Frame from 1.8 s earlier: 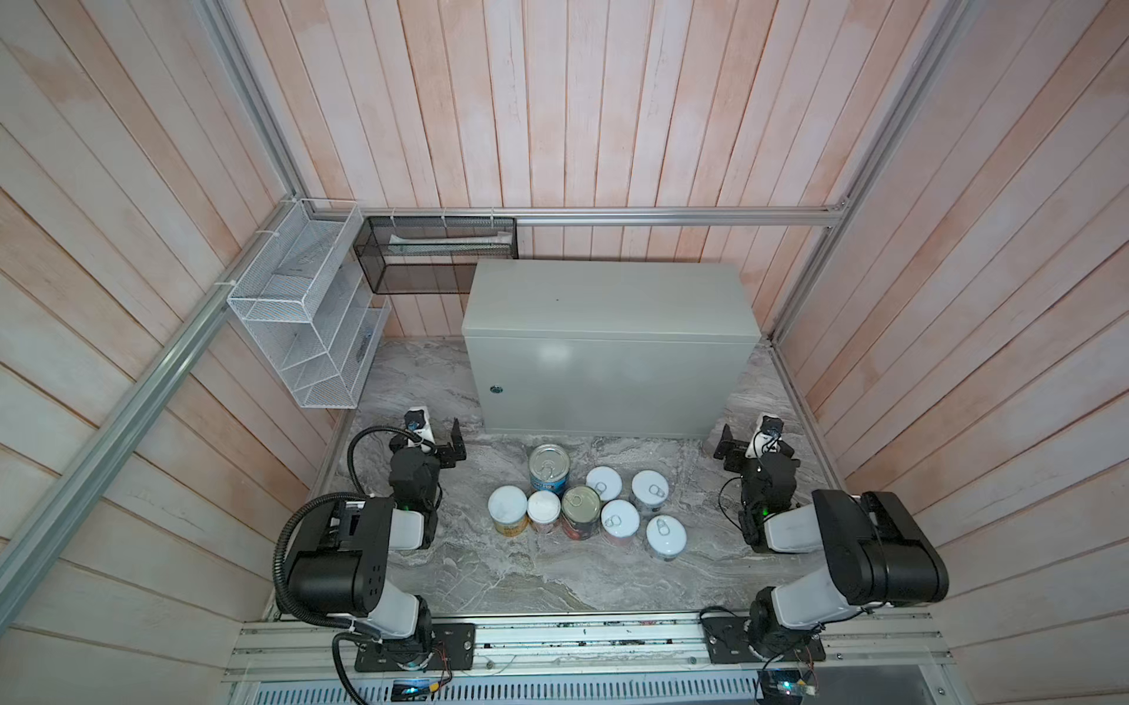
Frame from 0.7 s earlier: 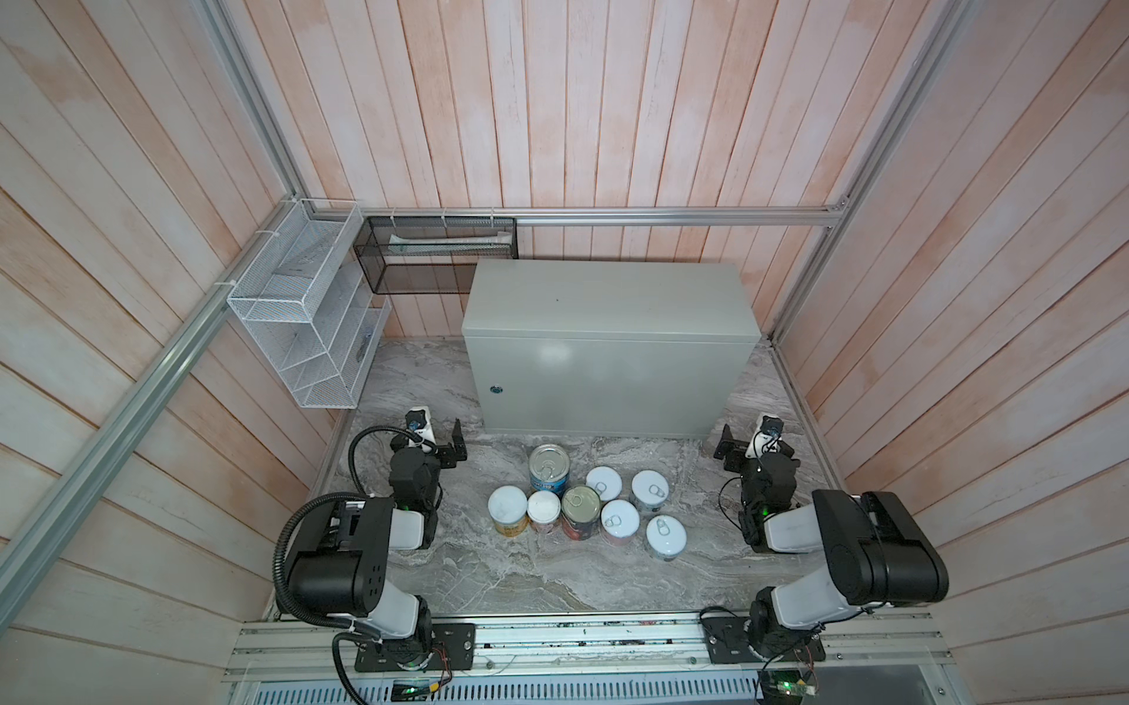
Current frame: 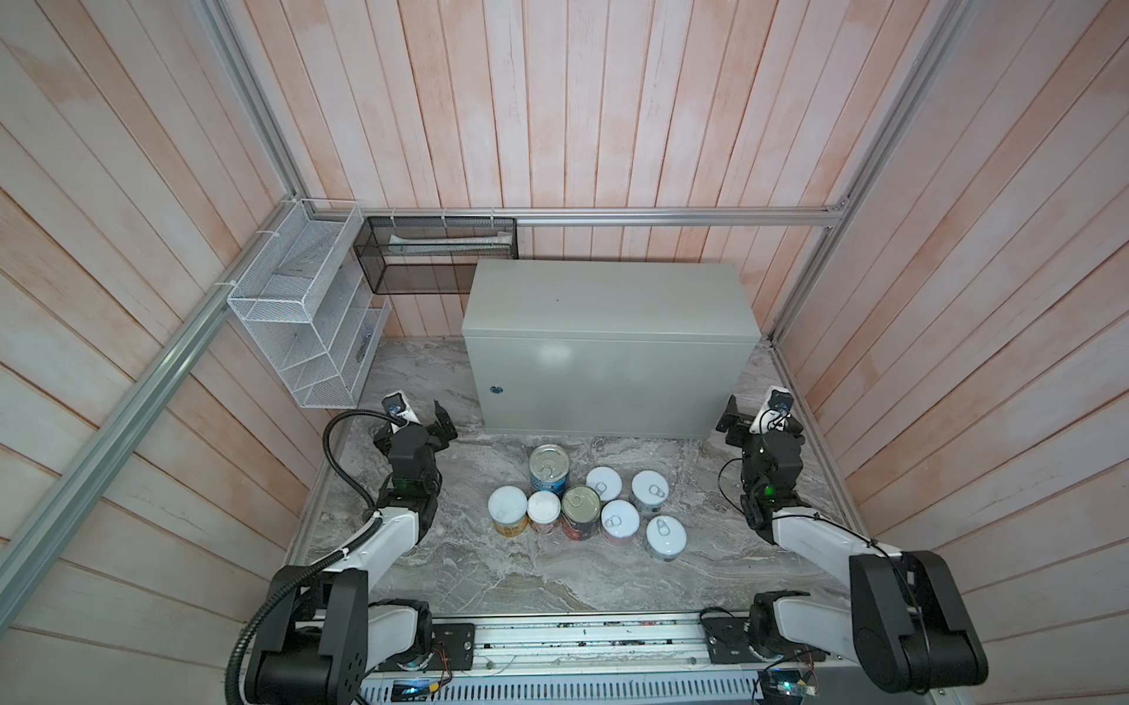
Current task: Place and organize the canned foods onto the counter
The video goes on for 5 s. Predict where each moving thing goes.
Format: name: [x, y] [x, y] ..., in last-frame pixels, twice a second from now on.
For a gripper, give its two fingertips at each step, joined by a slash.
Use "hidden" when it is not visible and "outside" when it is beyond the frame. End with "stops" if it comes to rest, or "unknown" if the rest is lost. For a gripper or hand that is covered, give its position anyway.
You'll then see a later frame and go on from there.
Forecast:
dark blue tomato can: [580, 513] [580, 513] [580, 513] [580, 513] [580, 513] [580, 513] [582, 511] [583, 502] [588, 490] [591, 481] [589, 477]
robot's left gripper: [393, 420]/[437, 404] [421, 435]/[465, 420] [432, 445]/[476, 431] [433, 447]/[477, 433] [434, 454]/[477, 440] [434, 454]/[478, 440] [437, 455]/[480, 442] [437, 453]/[481, 441] [446, 450]/[490, 440] [479, 447]/[523, 448] [533, 451]/[574, 475]
robot's right gripper: [732, 397]/[780, 408] [651, 413]/[697, 408] [584, 496]/[621, 473] [565, 520]/[598, 496] [567, 513]/[601, 494] [565, 512]/[599, 494] [567, 508]/[598, 493] [570, 507]/[601, 492] [577, 487]/[607, 475] [580, 474]/[609, 464] [581, 471]/[607, 461]

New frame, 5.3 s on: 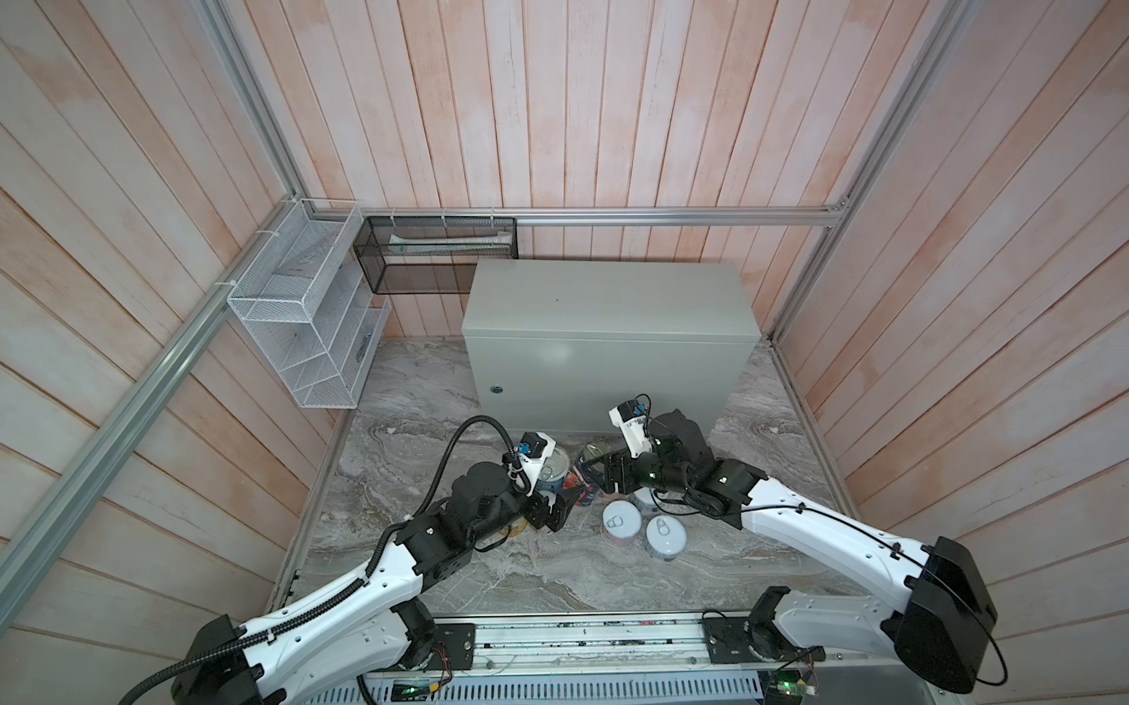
dark blue tomato can: [589, 474] [598, 460] [600, 460] [600, 461] [598, 462] [600, 455] [600, 453] [600, 452] [586, 444] [567, 413] [565, 357]
robot's left gripper: [547, 458]/[583, 488] [558, 465]/[591, 499] [571, 463]/[599, 497] [574, 453]/[603, 487] [582, 450]/[610, 484] [588, 450]/[612, 479] [589, 449]/[614, 475] [592, 450]/[618, 477] [560, 439]/[591, 458] [548, 422]/[582, 440] [547, 363]/[586, 381]
robot's right gripper: [583, 466]/[607, 458] [598, 452]/[620, 444] [601, 453]/[620, 444] [600, 455]/[619, 446] [599, 456]/[616, 447] [596, 449]/[614, 441] [597, 445]/[614, 437] [604, 446]/[621, 438] [614, 441]/[636, 432] [624, 446]/[648, 436] [627, 452]/[652, 441]

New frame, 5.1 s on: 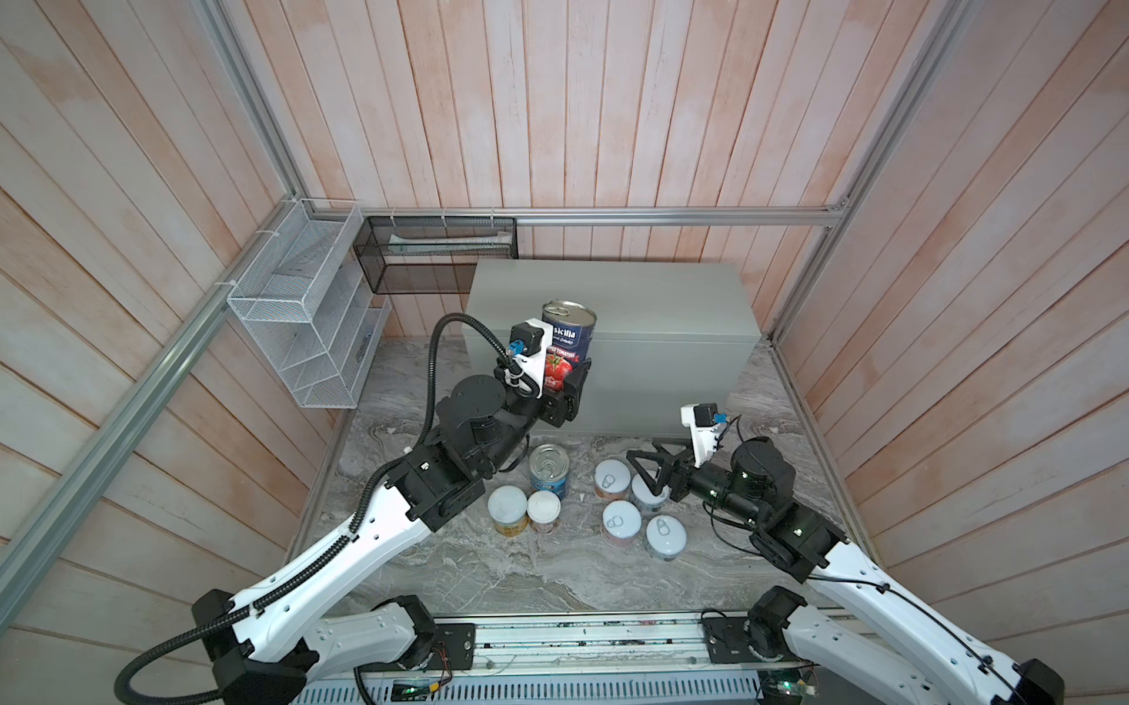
dark blue tomato can: [564, 345] [552, 302] [534, 270] [516, 262] stops
robot's left gripper: [546, 343]/[588, 361] [537, 289]/[580, 303] [502, 268]/[543, 276] [496, 266]/[534, 272] [495, 268]/[531, 273] [495, 261]/[530, 267] [490, 255]/[535, 263] [486, 253]/[533, 261] [490, 252]/[541, 263] [482, 279]/[535, 284] [485, 320]/[539, 325]

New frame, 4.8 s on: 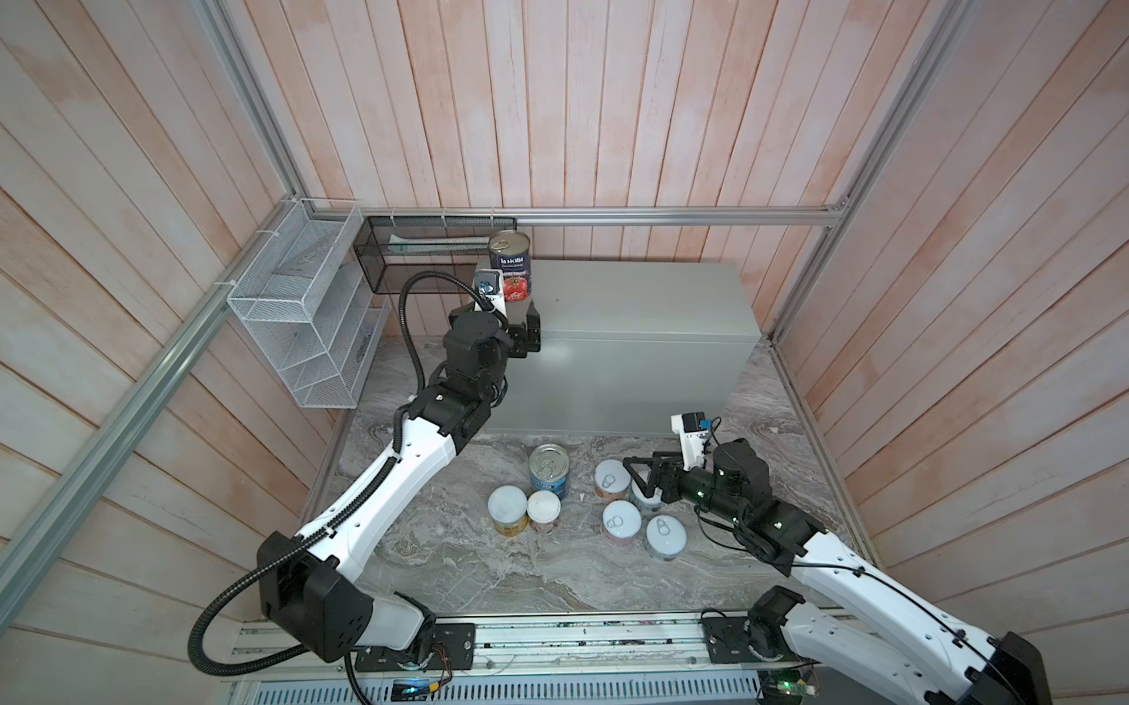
robot's left gripper: [479, 303]/[532, 306] [470, 373]/[524, 377] [474, 436]/[522, 437] [500, 451]/[544, 453] [525, 456]/[567, 462] [537, 456]/[579, 468] [541, 454]/[578, 465] [541, 454]/[580, 465] [541, 458]/[577, 469] [531, 445]/[570, 456] [529, 448]/[569, 460]
robot's right gripper: [625, 461]/[653, 456] [597, 473]/[628, 461] [576, 474]/[607, 463] [575, 473]/[605, 464] [592, 475]/[623, 468] [597, 477]/[628, 471] [600, 477]/[632, 470] [601, 477]/[632, 471] [601, 479]/[633, 473] [595, 481]/[627, 470] [591, 476]/[620, 459]

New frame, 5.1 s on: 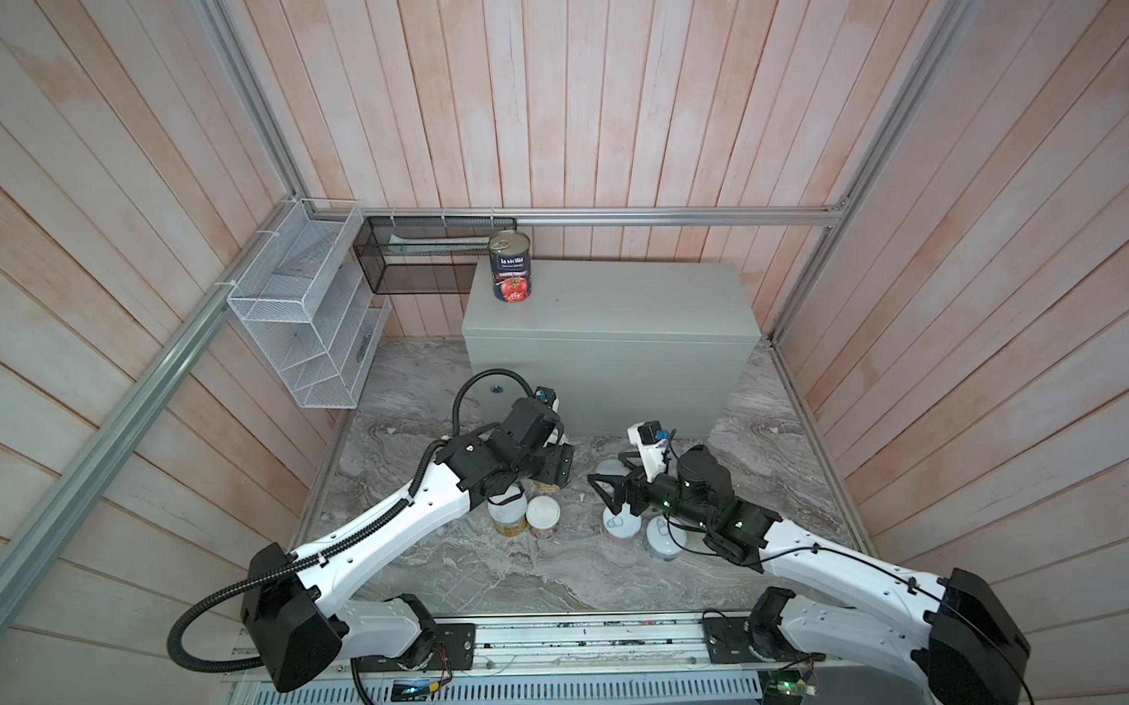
light blue soup can: [549, 462] [572, 445] [585, 452] [592, 456] [593, 460] [593, 466] [594, 473] [584, 457] [566, 429] [552, 391] [540, 349]
robot's left gripper: [530, 445]/[570, 457] [551, 426]/[591, 437] [561, 436]/[599, 449] [571, 439]/[608, 452] [570, 444]/[605, 455] [568, 438]/[606, 447] [555, 418]/[594, 423] [523, 415]/[565, 418] [482, 429]/[527, 427] [461, 435]/[508, 431] [459, 444]/[506, 441]
robot's right gripper: [589, 478]/[618, 458] [583, 478]/[612, 452] [584, 477]/[613, 447] [578, 474]/[606, 442] [575, 475]/[599, 446] [576, 472]/[600, 445] [581, 484]/[606, 462] [580, 478]/[606, 456] [556, 439]/[581, 415] [536, 409]/[561, 383] [529, 360]/[553, 335]

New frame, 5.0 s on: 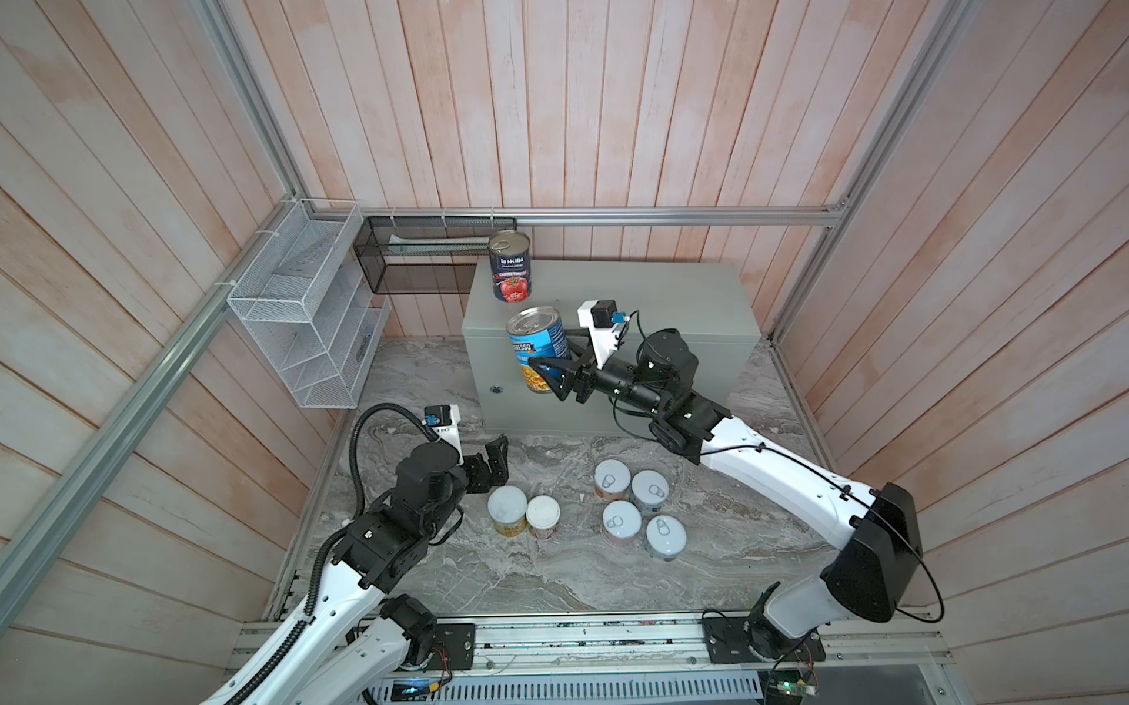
light blue soup can: [540, 349] [543, 308] [526, 290] [520, 286] [517, 285] [512, 284] [516, 283] [520, 282] [520, 282] [515, 285] [501, 291]
robot's right gripper: [529, 361]/[553, 335] [532, 318]/[555, 293] [514, 299]/[538, 275] [510, 295]/[535, 272] [505, 298]/[529, 274] [500, 297]/[525, 273] [526, 301]/[552, 277] [549, 309]/[575, 286] [549, 282]/[566, 271] [535, 286]/[552, 275] [519, 287]/[544, 271]

